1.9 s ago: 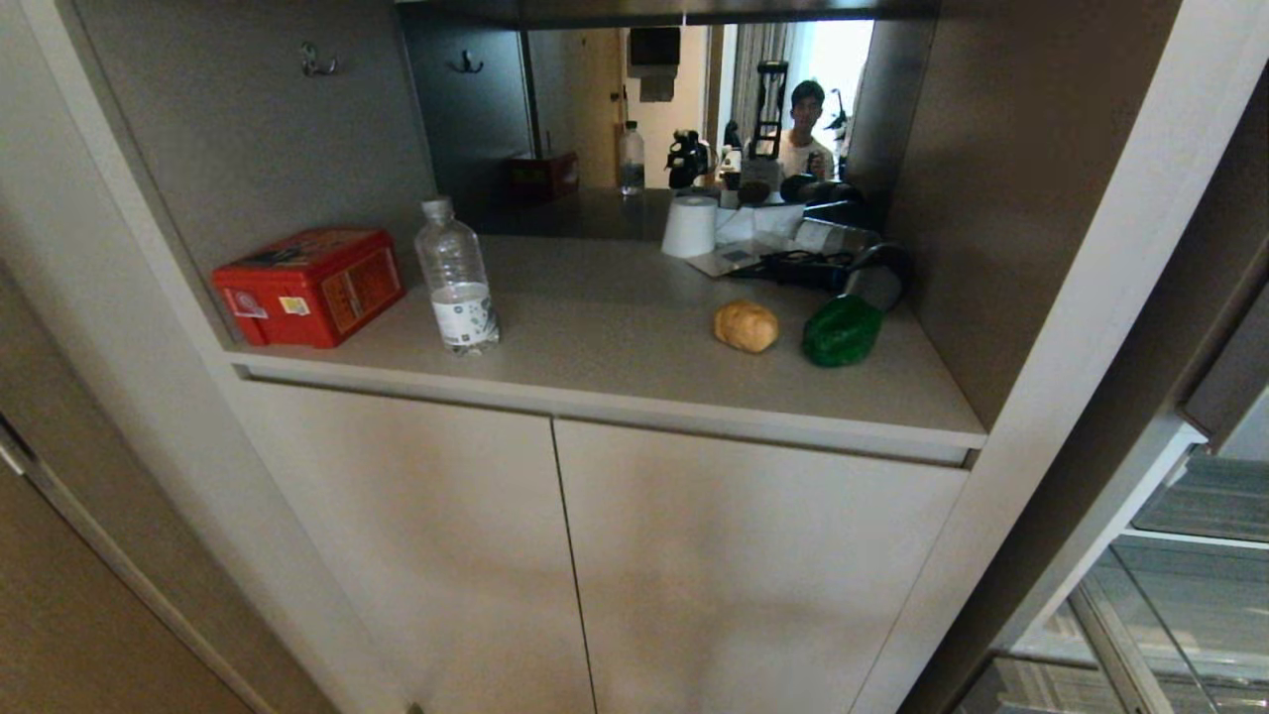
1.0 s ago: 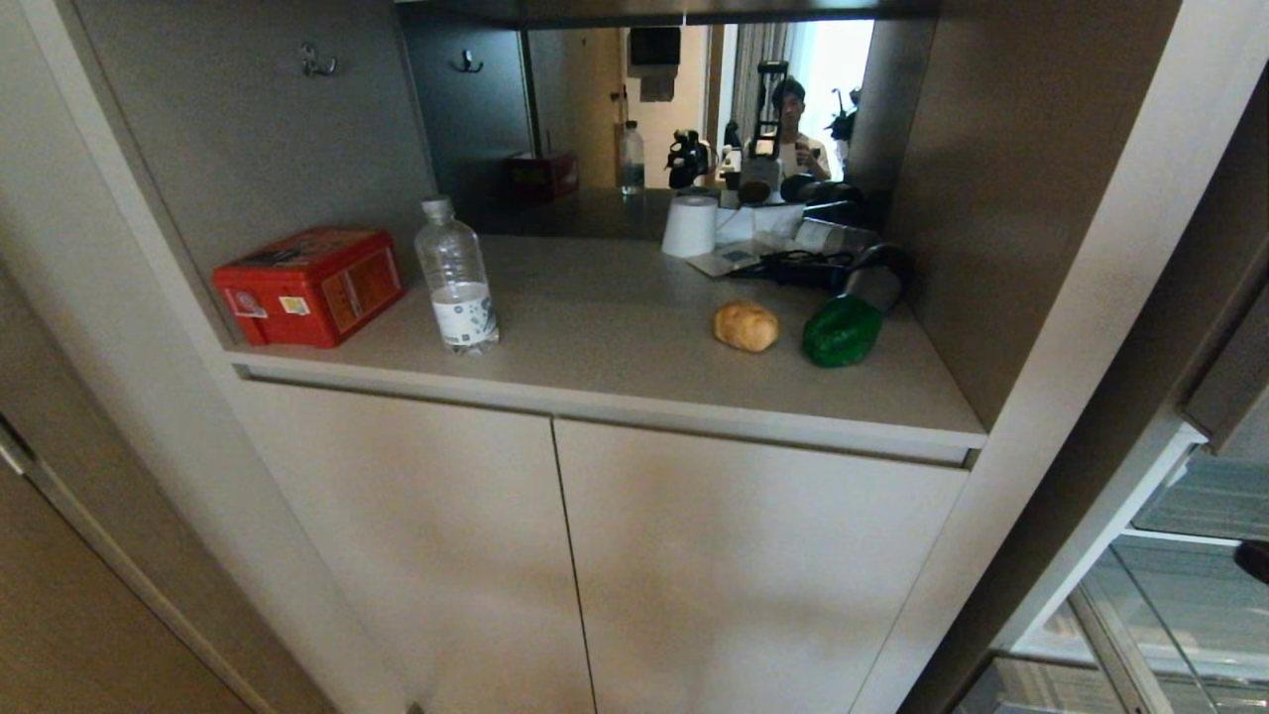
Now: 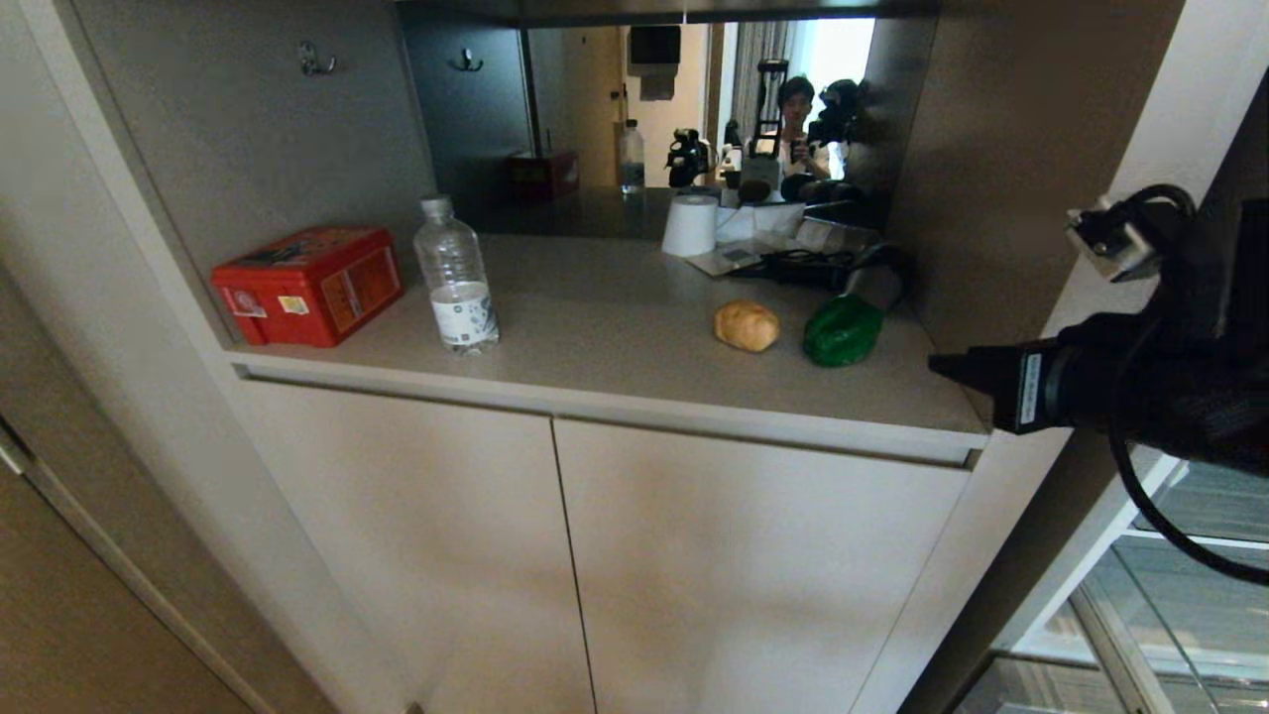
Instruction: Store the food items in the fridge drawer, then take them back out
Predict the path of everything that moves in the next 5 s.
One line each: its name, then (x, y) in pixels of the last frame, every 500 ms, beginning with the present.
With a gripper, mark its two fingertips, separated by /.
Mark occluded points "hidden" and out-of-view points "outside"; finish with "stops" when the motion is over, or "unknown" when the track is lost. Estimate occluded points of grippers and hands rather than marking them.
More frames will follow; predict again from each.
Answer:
robot's right gripper: (938, 354)/(976, 348) (872, 337)/(953, 327) (827, 310)/(917, 303) (834, 300)/(925, 298) (821, 296)/(911, 295) (804, 306)/(894, 303) (802, 326)/(892, 322) (802, 338)/(890, 334) (804, 340)/(890, 337) (811, 335)/(896, 333) (821, 333)/(887, 331)

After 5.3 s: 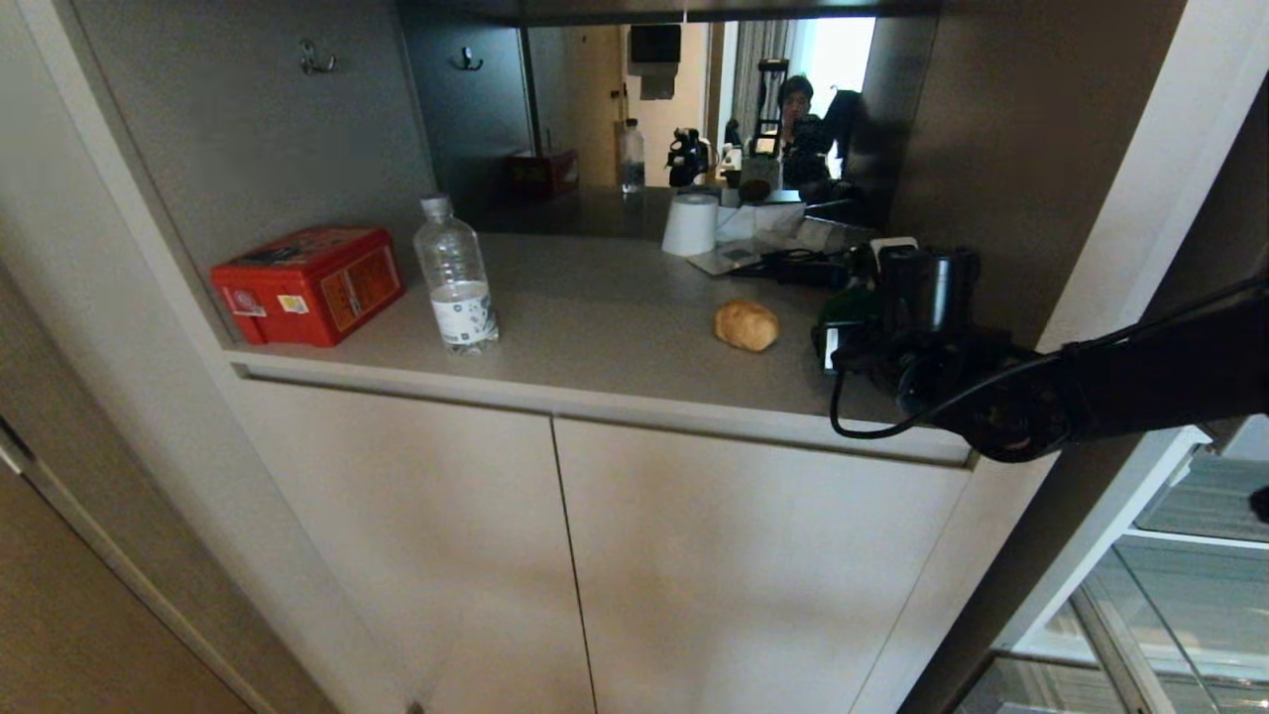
green avocado: (859, 321) (907, 366) (1091, 484) (1190, 557) hidden hidden hidden hidden hidden hidden hidden
robot's right gripper: (819, 325)/(888, 322) (842, 381)/(926, 369) (1007, 498)/(1107, 477) (1171, 580)/outside outside outside outside outside outside outside outside

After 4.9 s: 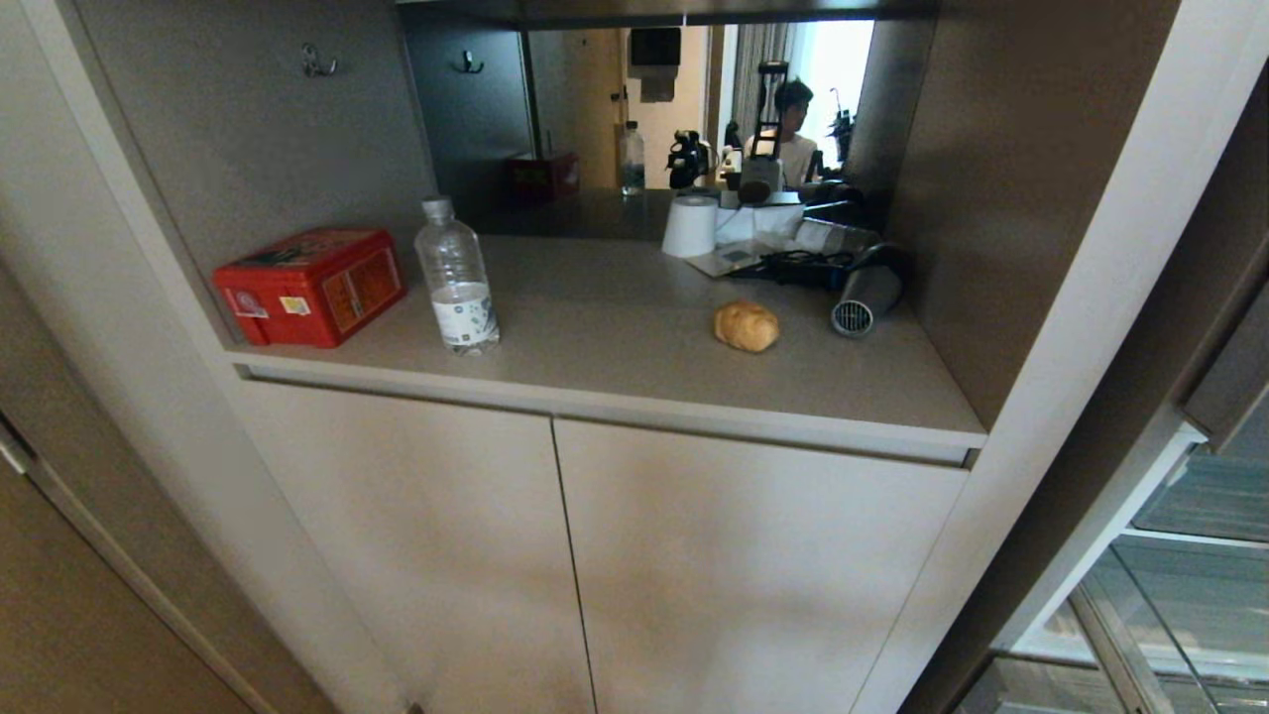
robot's right gripper: outside outside outside outside outside outside outside outside outside outside (1133, 536)/(1135, 536)

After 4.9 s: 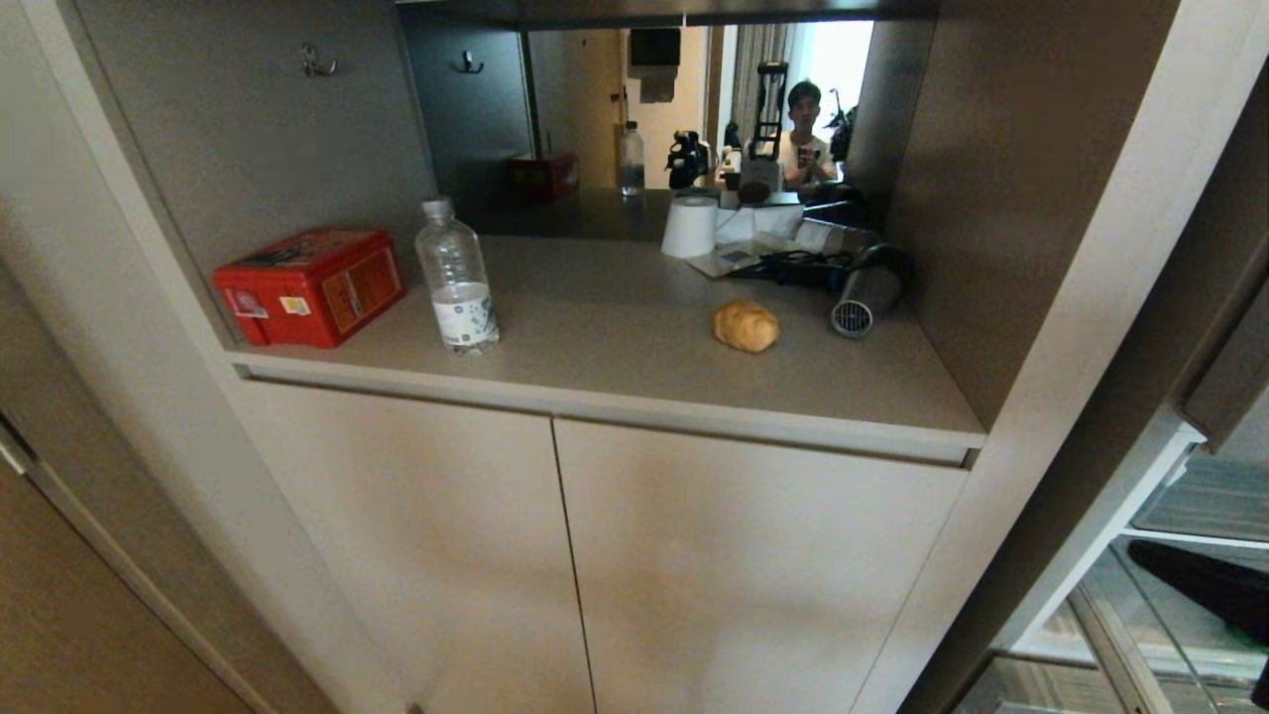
yellow-brown potato: (746, 325) (746, 325) (746, 325) (746, 325) (746, 325) (746, 325) (746, 325) (746, 325) (746, 325) (755, 318) (775, 312)
robot's right gripper: (1147, 542)/(1149, 542) (991, 467)/(993, 466) (832, 385)/(877, 374) (745, 310)/(812, 299) (731, 287)/(802, 276) (725, 279)/(798, 269) (718, 300)/(789, 289) (715, 310)/(785, 299) (714, 316)/(783, 304) (729, 318)/(772, 310) (747, 307)/(793, 299)

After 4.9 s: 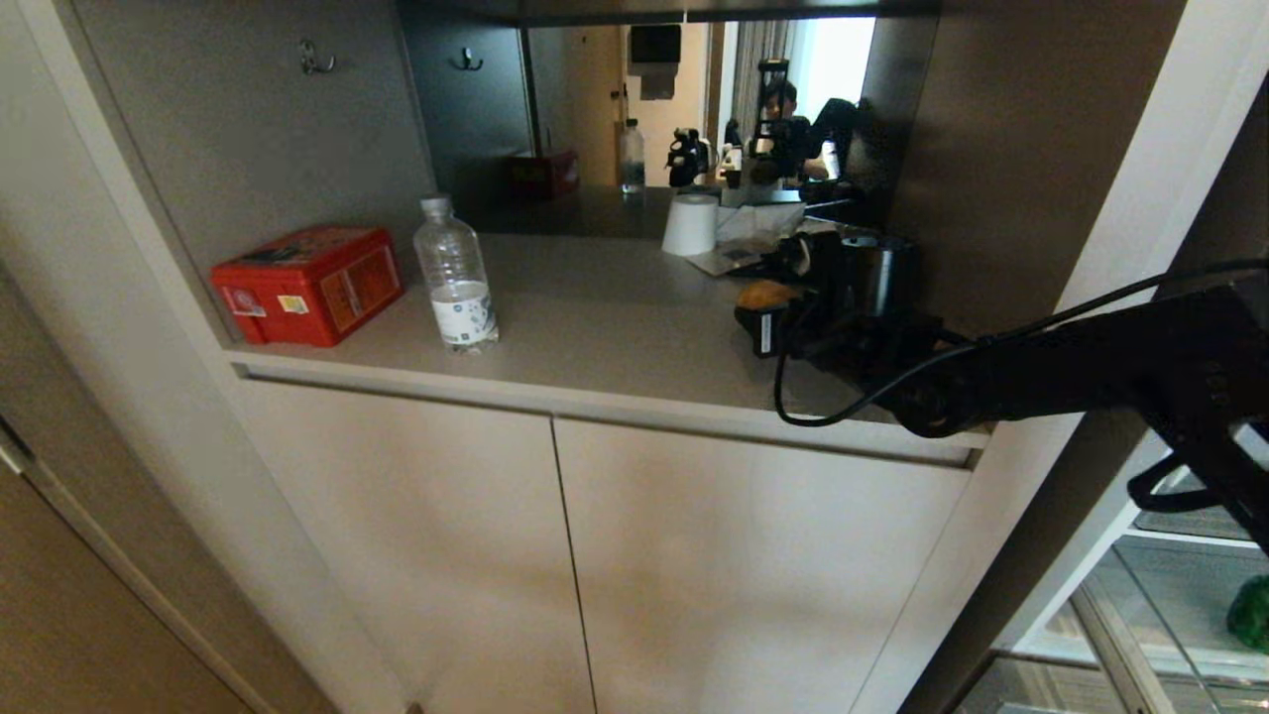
yellow-brown potato: (769, 305) (820, 358) (960, 440) (1065, 465) (1147, 472) (1212, 484) hidden hidden hidden hidden hidden
robot's right gripper: (743, 305)/(788, 297) (788, 358)/(842, 346) (912, 438)/(976, 429) (1006, 463)/(1076, 455) (1098, 438)/(1181, 442) (1169, 512)/(1257, 515) (1251, 601)/outside outside stops

